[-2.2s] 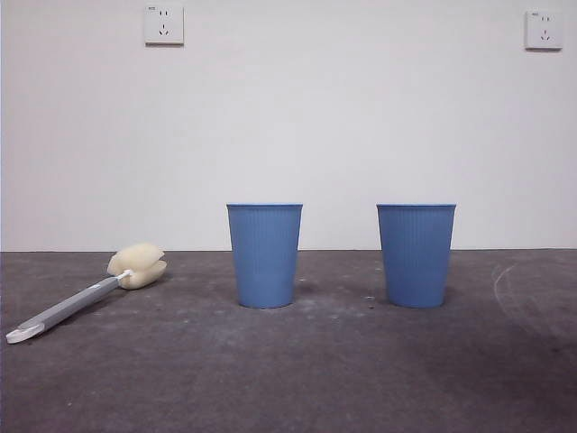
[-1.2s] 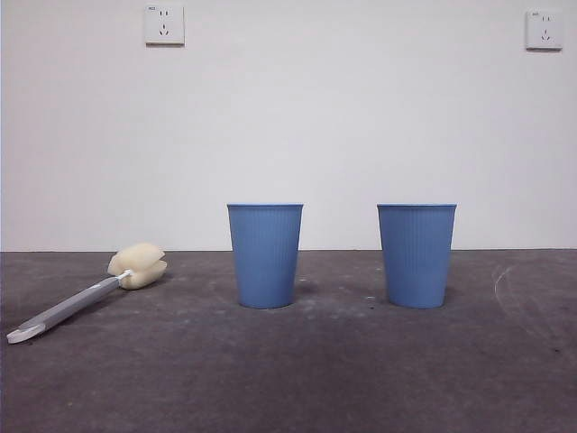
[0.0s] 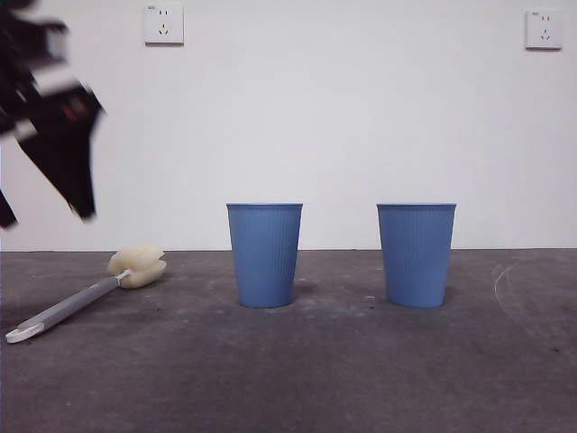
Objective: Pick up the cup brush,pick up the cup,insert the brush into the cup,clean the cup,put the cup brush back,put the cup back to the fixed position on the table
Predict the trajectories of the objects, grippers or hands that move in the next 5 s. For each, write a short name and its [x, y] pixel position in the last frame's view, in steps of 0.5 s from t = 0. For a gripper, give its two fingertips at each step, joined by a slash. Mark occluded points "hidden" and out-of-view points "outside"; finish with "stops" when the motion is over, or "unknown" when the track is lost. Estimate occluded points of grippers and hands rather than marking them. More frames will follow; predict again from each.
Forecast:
cup brush with sponge head and gray handle: [94, 290] [94, 290] [94, 290] [105, 292] [84, 177] [69, 60] [72, 60] [74, 60] [74, 60] [74, 68] [92, 90]
blue ribbed cup: [417, 254] [417, 254] [417, 254] [417, 254] [417, 254] [417, 254] [417, 254] [417, 254] [421, 250] [422, 240] [471, 176]
left gripper: [11, 225]/[88, 217] [18, 316]/[102, 317] [32, 319]/[87, 324] [47, 318]/[68, 325] [18, 198]/[40, 204] [0, 85]/[16, 87] [0, 85]/[16, 87] [0, 85]/[16, 87] [0, 85]/[15, 87] [0, 91]/[6, 94] outside
right gripper: outside outside outside outside outside [454, 181]/[526, 202] [416, 240]/[487, 247] [386, 265]/[454, 269] [388, 268]/[436, 272] [389, 260]/[438, 263] [457, 209]/[494, 208]

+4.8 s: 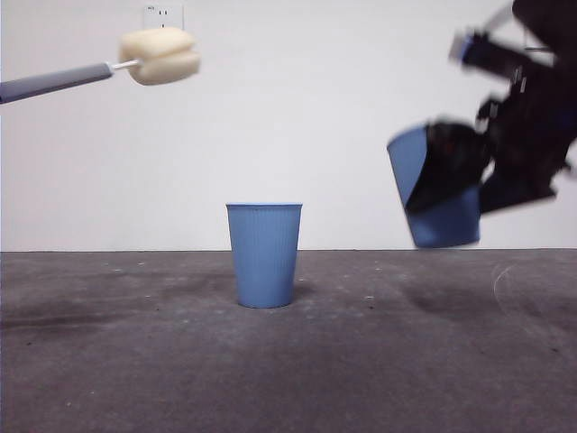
cup brush with sponge head and gray handle: [75, 77] [113, 107] [108, 169] [145, 222] [166, 259] [158, 254] [116, 183] [86, 167] [138, 191] [176, 212] [201, 218]
blue ribbed cup: [438, 185] [510, 168] [505, 257] [455, 265] [368, 267] [334, 264] [358, 184] [362, 186] [348, 184] [344, 186] [346, 193]
left gripper: outside outside outside [0, 226]/[0, 241] [0, 238]/[0, 255] [0, 226]/[0, 244] outside outside [0, 215]/[0, 230] [4, 227]/[0, 244] [20, 233]/[5, 253]
right gripper: [408, 210]/[460, 212] [517, 209]/[536, 205] [553, 314]/[550, 289] [503, 325]/[496, 299] [415, 327]/[415, 301] [381, 326]/[384, 301] [398, 238]/[398, 223] [401, 239]/[401, 224] [384, 238]/[385, 222] stops

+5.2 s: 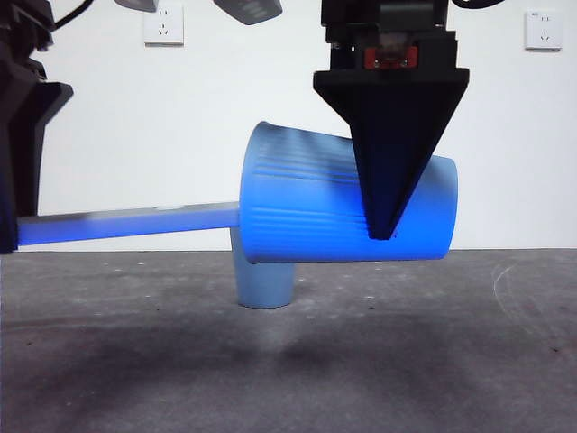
cup brush with sponge head and gray handle: [209, 216] [107, 156] [41, 72] [41, 23] hidden [76, 149] [101, 231] [127, 287] stops
blue ribbed cup: [346, 196] [321, 188] [304, 175] [295, 57] [326, 0] hidden hidden hidden hidden hidden hidden
left gripper: [27, 233]/[7, 253] outside outside outside outside [19, 158]/[44, 163] [51, 246]/[75, 251] [79, 311]/[101, 315] [64, 274]/[118, 272] [35, 158]/[109, 145] outside
right gripper: [380, 238]/[382, 223] [349, 235]/[357, 221] [326, 220]/[345, 210] [283, 138]/[316, 135] outside outside outside outside outside outside outside

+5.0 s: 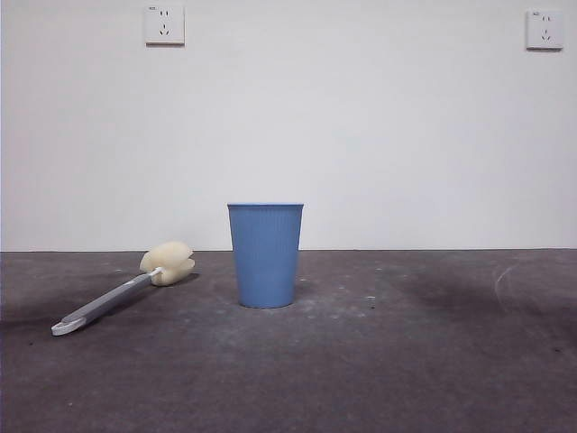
blue ribbed cup: hidden [439, 101] [424, 197] [392, 235] [392, 248] [397, 254] stops
right gripper: outside [402, 135]/[458, 133] [394, 222]/[445, 221] [365, 257]/[413, 257] [364, 269]/[413, 269] [366, 276]/[421, 275] [374, 287]/[439, 284] [417, 225]/[484, 242] [503, 88]/[543, 126] [552, 53]/[571, 85] outside

